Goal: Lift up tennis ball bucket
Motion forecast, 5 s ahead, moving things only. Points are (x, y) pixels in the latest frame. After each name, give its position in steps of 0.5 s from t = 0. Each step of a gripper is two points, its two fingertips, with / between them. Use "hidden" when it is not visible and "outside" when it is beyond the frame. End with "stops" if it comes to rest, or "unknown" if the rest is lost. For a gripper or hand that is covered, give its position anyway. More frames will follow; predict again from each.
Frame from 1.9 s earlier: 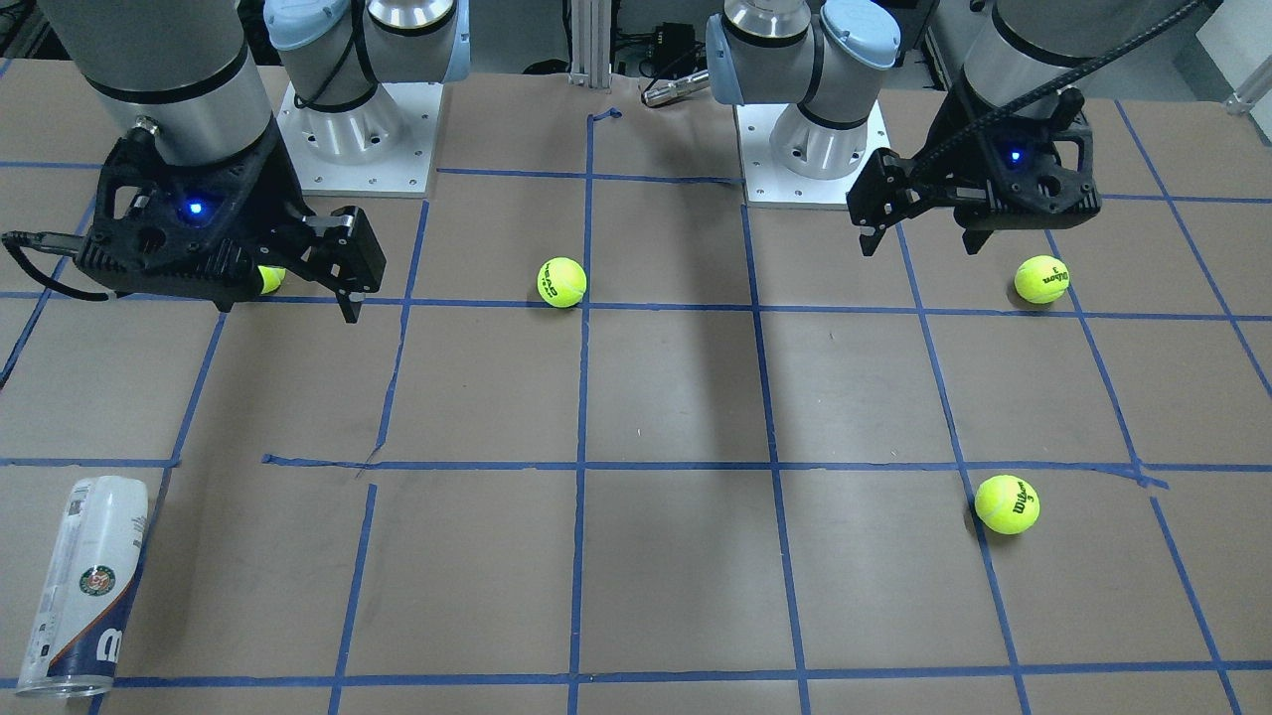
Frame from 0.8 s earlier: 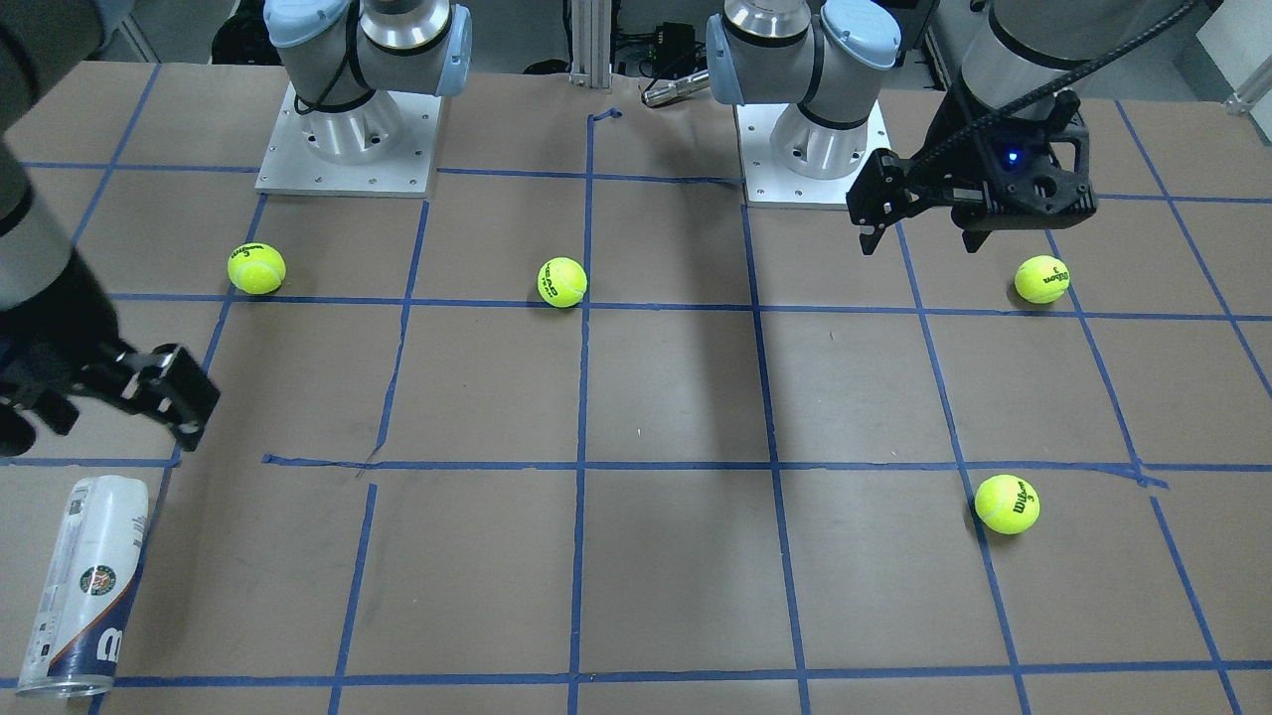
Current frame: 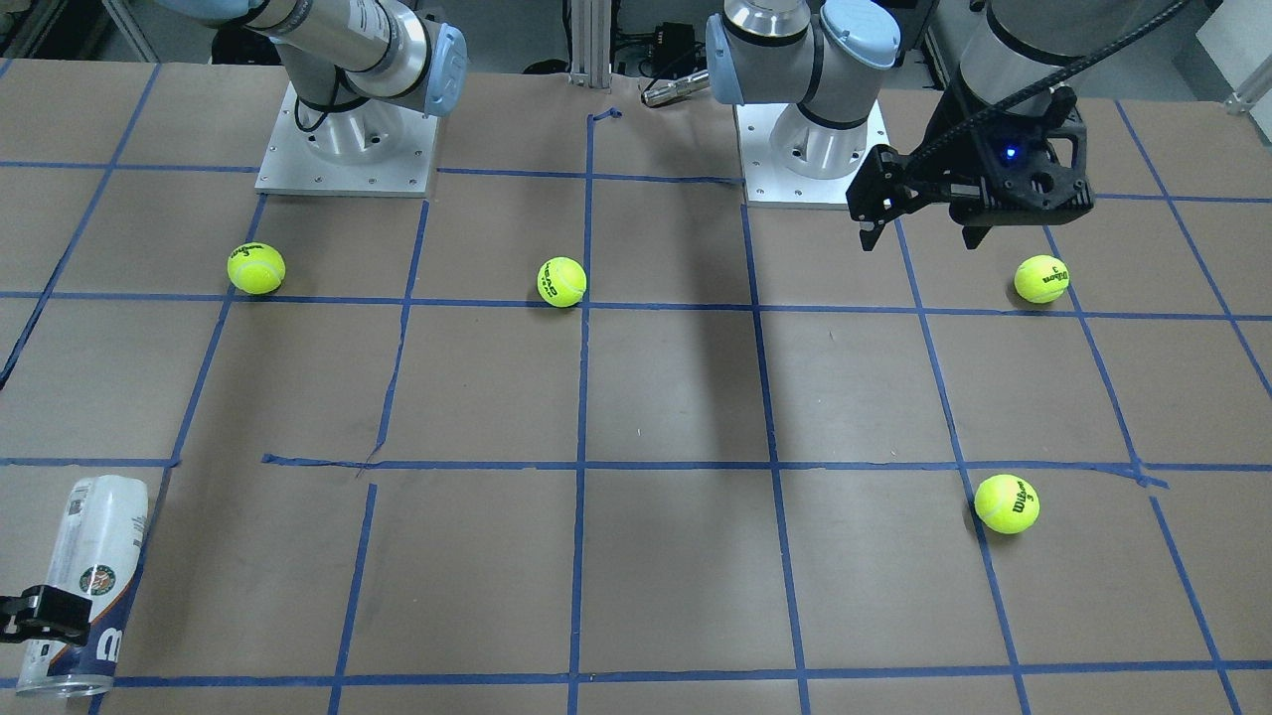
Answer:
clear tennis ball can with white label: (85, 584) (85, 584) (85, 584) (99, 585) (158, 589) (243, 583) (397, 549) (552, 516) (625, 508) (642, 510) (642, 512)
robot's left gripper: (963, 243)/(869, 245) (968, 242)/(874, 246) (977, 242)/(882, 246) (981, 243)/(887, 247) (989, 242)/(893, 246) (1010, 241)/(916, 247) (1024, 239)/(930, 248) (1037, 245)/(945, 251) stops
robot's right gripper: (87, 635)/outside (106, 646)/(12, 666) (116, 658)/(24, 678) (114, 667)/(35, 685) (123, 678)/(42, 698) (312, 651)/(229, 690) (610, 529)/(563, 586) (683, 486)/(677, 548) (718, 459)/(734, 514) (701, 473)/(719, 541) (585, 503)/(570, 594)

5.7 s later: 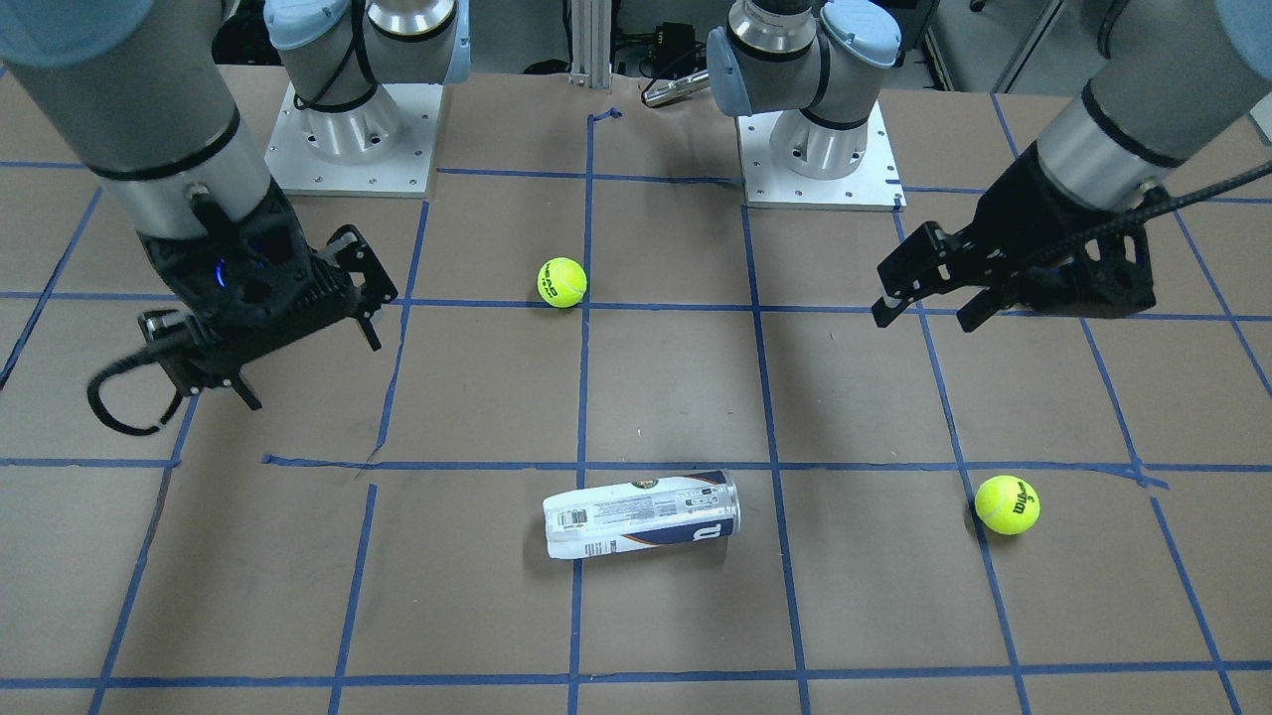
clear tennis ball can with white label: (642, 514) (642, 514) (642, 514) (642, 514) (642, 514) (638, 520) (666, 529) (732, 539) (759, 546) (746, 549) (734, 544)
robot's left gripper: (956, 325)/(879, 321) (868, 448)/(806, 443) (803, 498)/(746, 495) (753, 512)/(698, 509) (724, 511)/(674, 509) (702, 512)/(667, 514) (704, 536)/(696, 539) (751, 548)/(747, 550) (764, 539)/(758, 540) (729, 543)/(723, 542) (696, 530)/(690, 530)
robot's right gripper: (371, 348)/(266, 402) (348, 274)/(228, 291) (351, 257)/(236, 269) (314, 258)/(196, 265) (304, 253)/(187, 259) stops

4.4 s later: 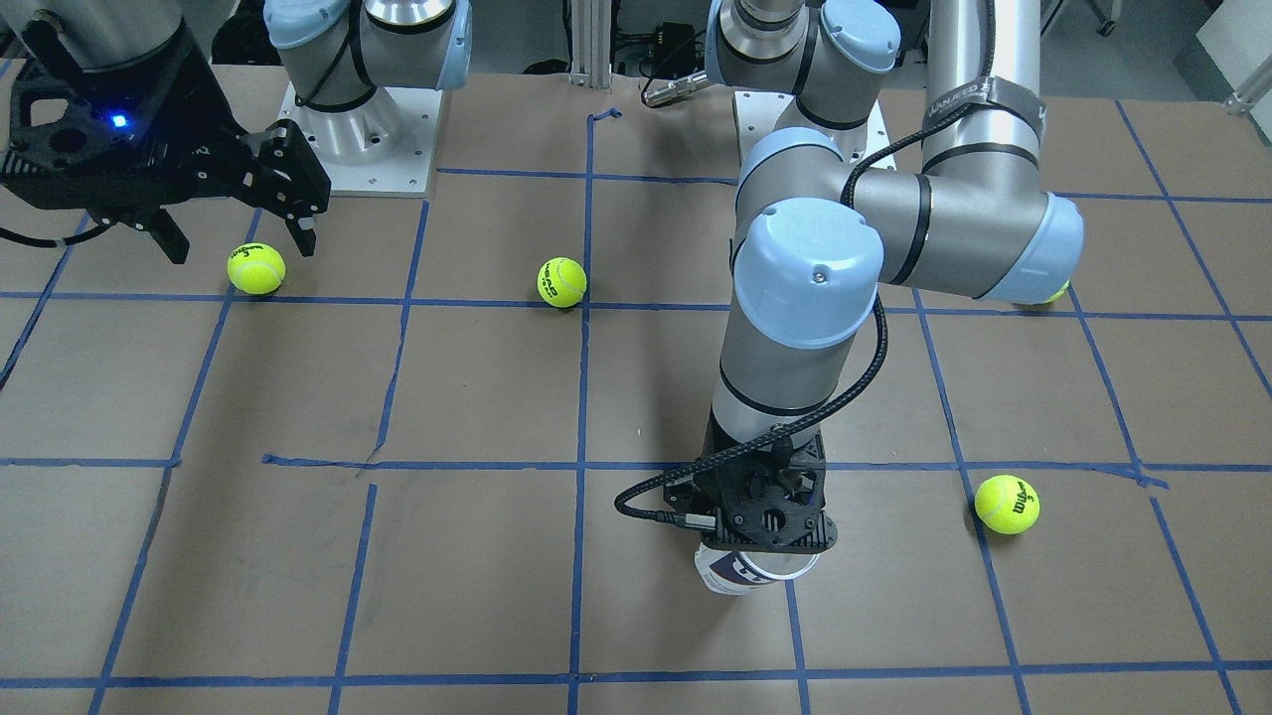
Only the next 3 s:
clear tennis ball can with white label: (747, 550) (735, 544) (723, 539) (713, 534) stops
robot's left gripper: (732, 541)/(726, 541) (697, 531)/(692, 531) (691, 526)/(681, 526) (729, 511)/(650, 504) (824, 431)/(718, 427) (960, 353)/(859, 355) (983, 290)/(888, 295)

